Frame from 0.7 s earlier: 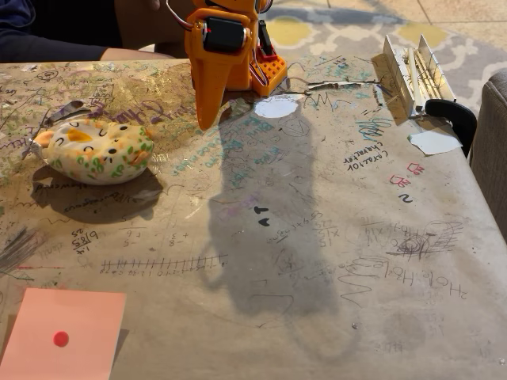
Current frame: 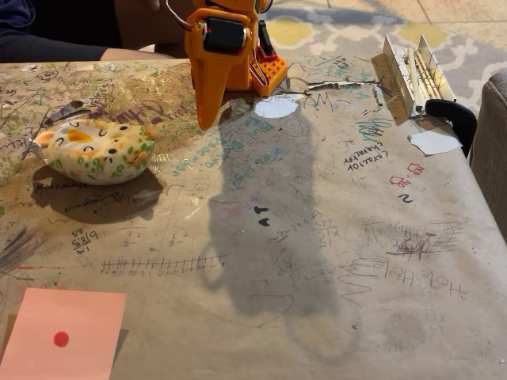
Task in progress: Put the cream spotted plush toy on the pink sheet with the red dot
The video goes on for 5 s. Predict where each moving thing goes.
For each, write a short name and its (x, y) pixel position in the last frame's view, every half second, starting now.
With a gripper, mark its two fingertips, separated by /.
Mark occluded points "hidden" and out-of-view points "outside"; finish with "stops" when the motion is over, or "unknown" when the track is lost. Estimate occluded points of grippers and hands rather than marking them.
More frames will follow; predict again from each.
cream spotted plush toy: (98, 151) (98, 151) (98, 151) (98, 151) (99, 151) (105, 152) (128, 113) (154, 65) hidden (94, 244) (95, 245)
orange robot gripper: (205, 129)/(207, 123) (151, 109)/(155, 104) (119, 112)/(124, 107) (111, 125)/(117, 117) (105, 155)/(119, 128) (114, 165)/(127, 136) (137, 122)/(147, 99) (162, 67)/(170, 51) outside (99, 172)/(115, 137) (131, 122)/(142, 100)

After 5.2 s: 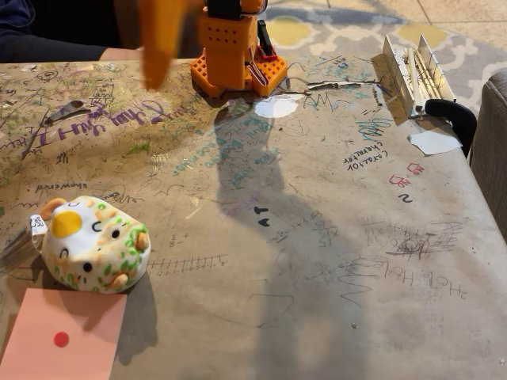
cream spotted plush toy: (95, 245) (95, 245) (95, 245) (93, 246) (92, 234) (162, 156) hidden hidden (57, 175) (27, 336) (27, 336)
orange robot gripper: (153, 89)/(161, 76) (101, 172)/(109, 156) (53, 223)/(68, 202) (64, 235)/(76, 211) (75, 219)/(82, 203) (144, 135)/(150, 123) outside outside (59, 171)/(77, 143) (110, 207)/(124, 177) (193, 126)/(197, 117)

